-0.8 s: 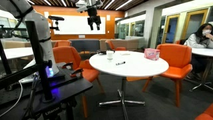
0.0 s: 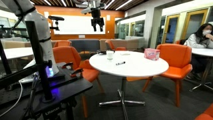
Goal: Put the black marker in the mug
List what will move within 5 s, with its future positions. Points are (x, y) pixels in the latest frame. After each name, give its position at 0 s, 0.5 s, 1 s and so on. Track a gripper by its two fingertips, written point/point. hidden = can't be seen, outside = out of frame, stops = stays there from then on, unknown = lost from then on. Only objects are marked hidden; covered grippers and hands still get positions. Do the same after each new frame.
black marker: (120, 63) (120, 63) (120, 63) (120, 63) (120, 63) (120, 63) (121, 63) (121, 61) (122, 54) (116, 49) (111, 49)
gripper: (102, 31)/(96, 31) (114, 40)/(108, 39) (123, 49)/(117, 48) (125, 57)/(119, 55) (125, 60)/(119, 58) (124, 62)/(119, 60) (123, 63)/(120, 62) (123, 64)/(122, 63) (124, 54)/(123, 53) (118, 48)/(117, 47) (113, 47)/(112, 47)

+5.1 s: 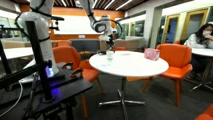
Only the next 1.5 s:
black marker: (111, 49) (110, 50) (111, 54) (111, 55)
gripper: (112, 48)/(111, 47) (113, 48)/(112, 48) (113, 49)/(110, 48) (114, 46)/(108, 45)

